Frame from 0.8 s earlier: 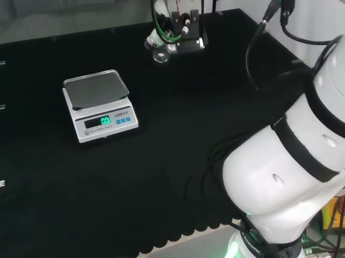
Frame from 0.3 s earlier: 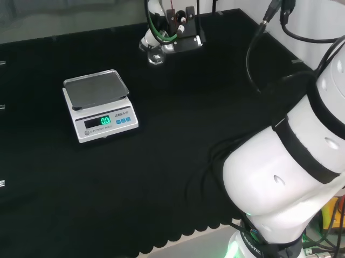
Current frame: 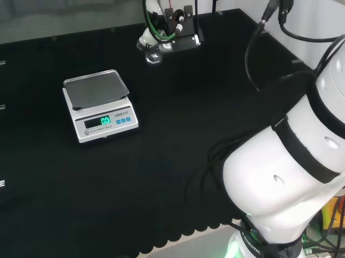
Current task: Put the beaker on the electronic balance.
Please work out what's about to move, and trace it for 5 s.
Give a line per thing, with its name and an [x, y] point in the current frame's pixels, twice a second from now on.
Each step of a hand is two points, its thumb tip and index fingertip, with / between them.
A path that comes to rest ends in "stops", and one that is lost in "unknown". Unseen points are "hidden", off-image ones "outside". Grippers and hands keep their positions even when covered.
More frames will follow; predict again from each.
clear glass beaker: [154, 51] [140, 54] [123, 52] [110, 62] [100, 72] [101, 75] [100, 77] [98, 79] stops
robot hand: [142, 47]/[162, 48] [128, 51]/[149, 51] [112, 48]/[133, 48] [99, 60]/[119, 59] [89, 71]/[108, 68] [91, 74]/[109, 71] [89, 77]/[107, 73] [87, 79]/[104, 76] [85, 81]/[102, 76] [78, 82]/[101, 75] [71, 80]/[104, 72]

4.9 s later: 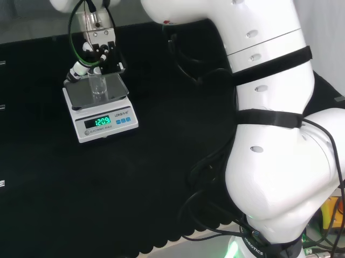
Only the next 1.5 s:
robot hand: [67, 82]/[100, 73] [87, 73]/[120, 70] [106, 64]/[140, 66] [125, 55]/[160, 63]

